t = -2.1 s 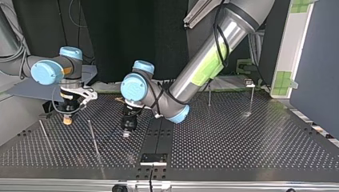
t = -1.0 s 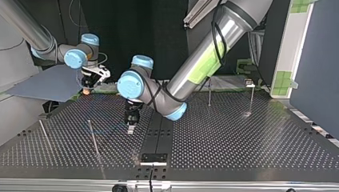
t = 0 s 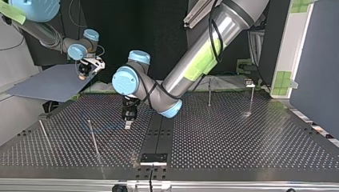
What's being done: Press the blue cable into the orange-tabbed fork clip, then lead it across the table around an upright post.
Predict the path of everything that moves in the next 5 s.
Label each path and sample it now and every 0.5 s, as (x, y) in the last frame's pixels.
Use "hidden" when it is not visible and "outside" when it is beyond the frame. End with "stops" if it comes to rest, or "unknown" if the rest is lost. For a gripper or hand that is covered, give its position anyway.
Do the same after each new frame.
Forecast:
blue cable: (139, 113) (138, 111) (138, 110) (137, 104) (139, 109) (140, 111) (140, 110) stops
robot's left gripper: (128, 124) (127, 122) (128, 121) (118, 113) (117, 106) (113, 107) (109, 101) (110, 96) (106, 104) (106, 110) (100, 109)
robot's right gripper: (84, 75) (83, 66) (86, 65) (85, 69) (85, 69) (87, 68) (88, 68) (89, 69) stops

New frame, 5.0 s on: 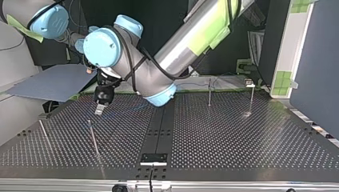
blue cable: (140, 108) (140, 108) (140, 108) (140, 108) (140, 108) (140, 108) (140, 108) (140, 108) (140, 109) (139, 113) (135, 121)
robot's left gripper: (100, 109) (101, 112) (105, 115) (106, 112) (111, 105) (111, 105) (110, 106) (102, 109) (102, 118) (116, 133) (110, 150)

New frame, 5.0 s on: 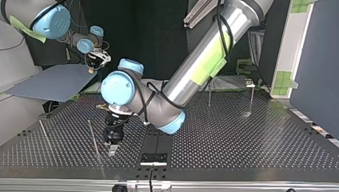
robot's left gripper: (110, 150) (105, 157) (111, 147) (118, 134) (119, 133) (117, 136) (106, 131) (100, 121) (103, 113) (100, 117) (98, 119)

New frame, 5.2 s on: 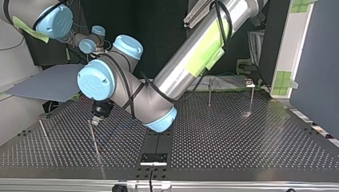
robot's left gripper: (98, 119) (104, 118) (113, 122) (113, 122) (113, 122) (113, 128) (115, 133) (118, 133) (127, 127) (136, 115) (144, 103)

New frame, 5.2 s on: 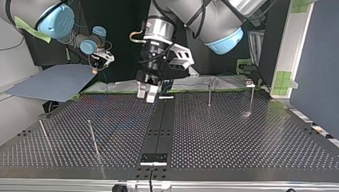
robot's left gripper: (146, 99) (151, 89) (157, 78) (166, 65) (176, 52) (184, 40) (185, 29) stops

